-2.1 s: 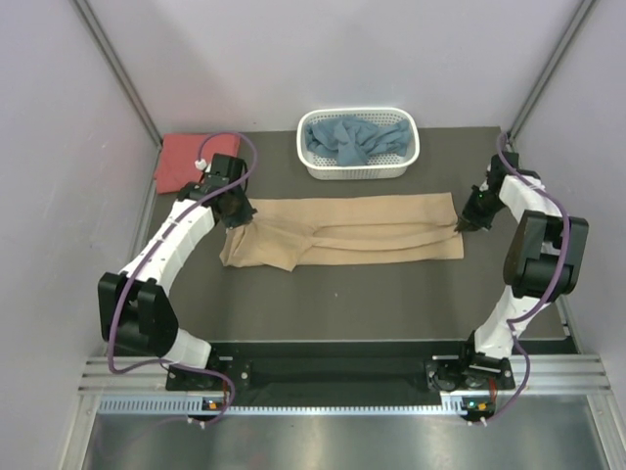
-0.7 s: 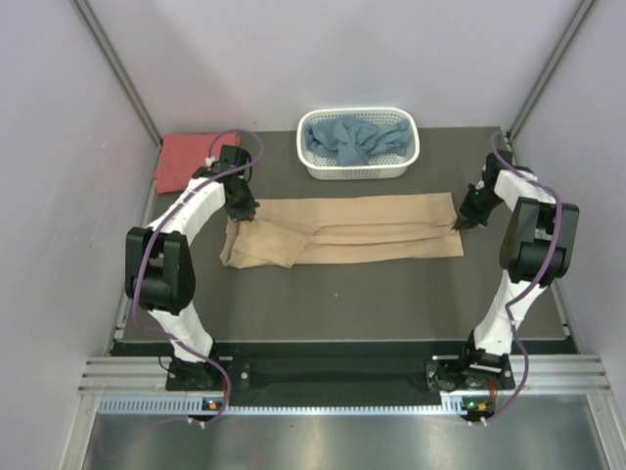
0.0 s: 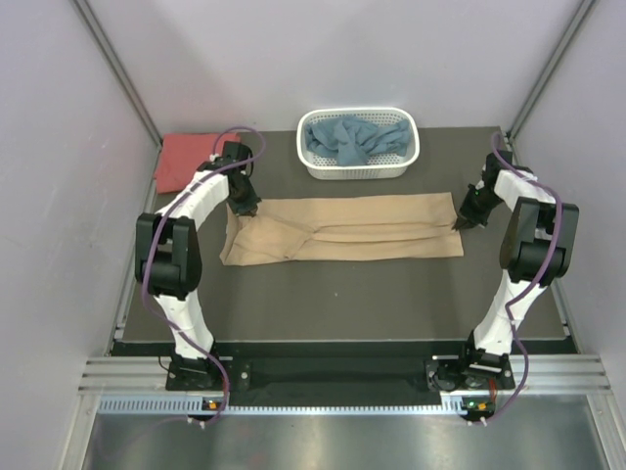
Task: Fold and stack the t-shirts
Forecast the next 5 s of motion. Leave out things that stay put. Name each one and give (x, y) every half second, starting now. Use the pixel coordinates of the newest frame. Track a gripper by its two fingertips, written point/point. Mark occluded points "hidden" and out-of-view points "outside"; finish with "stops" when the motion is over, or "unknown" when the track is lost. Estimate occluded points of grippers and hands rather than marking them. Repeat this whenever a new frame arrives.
robot's left gripper: (253, 214)/(253, 214) (256, 212)/(256, 212) (258, 209)/(258, 209) (259, 212)/(259, 212) (257, 213)/(257, 213) (241, 196)/(255, 190) (264, 238)/(273, 234) (265, 237)/(274, 232) (265, 247)/(280, 240) (282, 255)/(294, 249) (286, 250)/(297, 244)
robot's right gripper: (454, 229)/(454, 229) (454, 229)/(454, 229) (454, 228)/(454, 228) (454, 228)/(454, 228) (453, 226)/(458, 229) (426, 213)/(440, 217) (366, 239)/(380, 240) (355, 226)/(369, 227) (361, 219)/(375, 219) (434, 220)/(445, 223) (452, 248)/(455, 249)

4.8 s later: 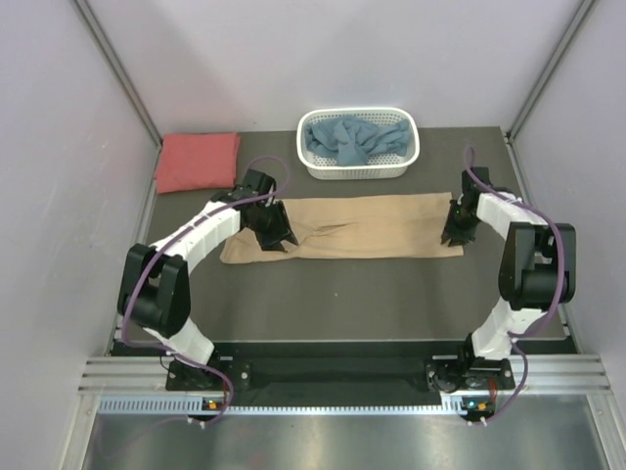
robot's left gripper: (285, 249)/(297, 244) (285, 250)/(297, 245) (283, 255)/(298, 248) (303, 233)/(304, 233) (313, 217)/(323, 214) (276, 221)/(290, 217) (258, 224)/(267, 217) (266, 230)/(276, 222) (273, 220)/(276, 217) (263, 204)/(263, 204) (258, 215)/(263, 211)
robot's right gripper: (444, 243)/(449, 245) (459, 259)/(462, 260) (460, 248)/(464, 249) (455, 245)/(458, 247) (446, 240)/(450, 241) (420, 232)/(425, 233) (340, 208)/(351, 211) (323, 199)/(334, 207) (321, 198)/(330, 206) (323, 202)/(332, 209) (323, 206)/(332, 211)

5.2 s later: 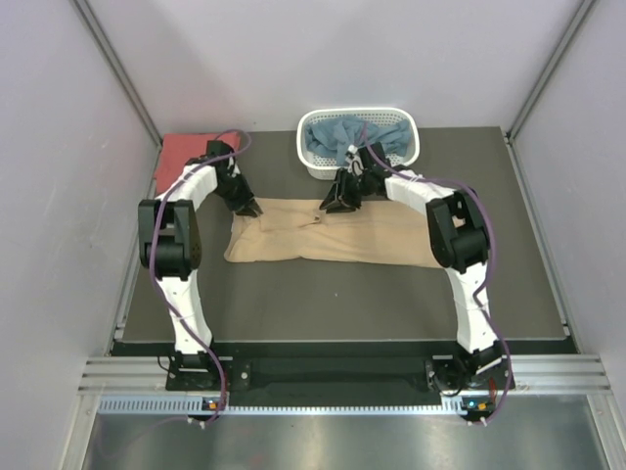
tan t-shirt: (349, 232) (349, 232) (349, 232) (349, 232) (349, 232) (349, 232) (349, 232) (338, 234) (305, 241) stops
robot's left gripper: (257, 215)/(261, 212) (267, 219)/(269, 217) (260, 227)/(263, 225) (252, 216)/(261, 210) (242, 262)/(254, 250) (238, 265)/(249, 251) (231, 268)/(241, 255) (224, 256)/(224, 256) (173, 263)/(181, 255) (184, 254)/(193, 243) (200, 252)/(207, 242)
robot's right gripper: (320, 209)/(325, 212) (308, 211)/(309, 212) (314, 216)/(315, 216) (322, 218)/(323, 218) (347, 211)/(361, 208) (383, 246)/(401, 241) (394, 238)/(412, 235) (396, 245)/(414, 242) (388, 254)/(405, 253) (408, 224)/(427, 227) (408, 214)/(419, 216)

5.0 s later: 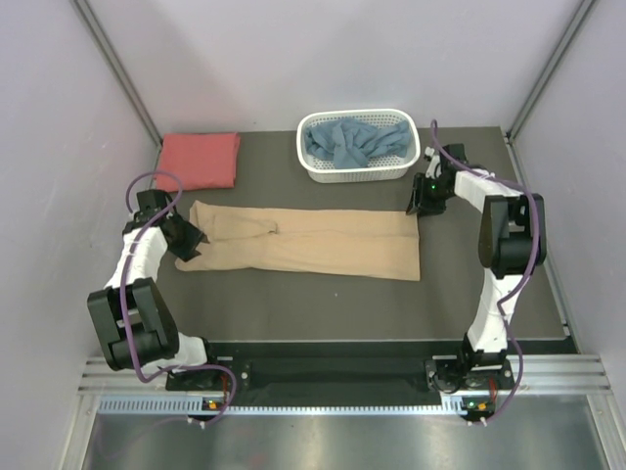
tan t-shirt: (303, 241) (303, 241) (323, 246) (355, 254) (356, 255) (356, 255) (356, 255) (350, 247) (342, 241) stops
robot's left gripper: (200, 252)/(207, 242) (200, 250)/(207, 241) (200, 239)/(207, 229) (216, 225)/(229, 212) (223, 248)/(238, 228) (230, 255)/(241, 238) (238, 234)/(238, 234) (238, 200)/(238, 200) (247, 172)/(247, 172) (229, 183)/(245, 177) (332, 255)/(347, 257)
robot's right gripper: (408, 213)/(418, 215) (409, 216)/(411, 216) (434, 229)/(434, 229) (475, 260)/(476, 261) (462, 196)/(482, 204) (407, 176)/(429, 178) (408, 189)/(430, 190) (406, 197)/(428, 197) (406, 217)/(428, 216) (400, 242)/(422, 243) (419, 249)/(441, 253)

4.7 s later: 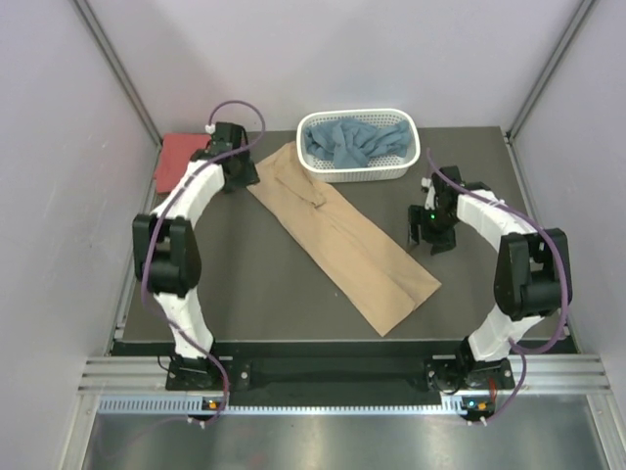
tan t-shirt: (339, 240) (338, 239) (338, 239) (338, 239) (338, 239) (325, 243) (316, 256) stops
robot's left gripper: (240, 190)/(256, 184) (354, 283)/(369, 287) (389, 323)/(399, 337) (382, 325)/(388, 333) (381, 327)/(381, 327) (339, 342)/(339, 342) (315, 351)/(329, 367) (292, 342)/(310, 341) (289, 323)/(298, 316) (294, 357)/(307, 351) (299, 349)/(310, 341)
robot's right gripper: (409, 251)/(431, 253) (421, 249)/(443, 254) (431, 250)/(452, 257) (429, 260)/(449, 267) (428, 260)/(447, 267) (410, 273)/(428, 278) (388, 304)/(405, 306) (386, 314)/(402, 317) stops

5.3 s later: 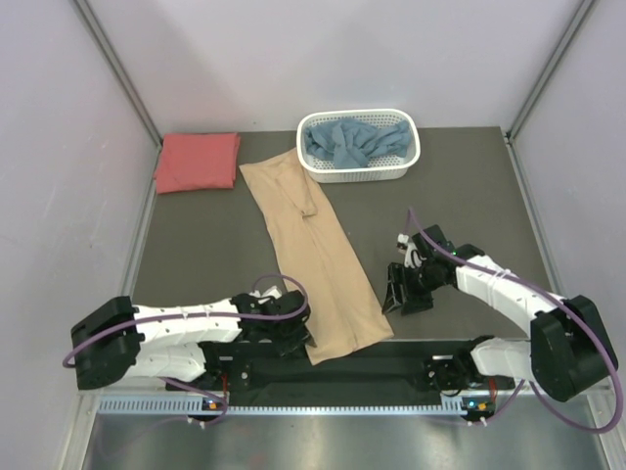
tan t-shirt: (316, 256) (316, 256) (316, 256) (316, 256) (316, 256) (315, 262) (308, 251) (300, 235) (298, 229) stops
robot's left gripper: (303, 353)/(314, 345) (312, 353)/(314, 351) (314, 352)/(314, 352) (314, 353)/(314, 353) (314, 354)/(314, 354) (311, 362)/(311, 362) (302, 348)/(302, 348) (288, 291)/(288, 291) (269, 262)/(269, 262) (268, 246)/(268, 246) (270, 246)/(270, 246)
robot's right gripper: (384, 311)/(401, 313) (387, 321)/(404, 323) (386, 324)/(401, 326) (382, 328)/(391, 330) (388, 330)/(388, 330) (391, 333)/(391, 333) (377, 305)/(377, 305) (351, 262)/(351, 262) (336, 236)/(336, 236) (335, 227)/(335, 227) (335, 224)/(335, 224)

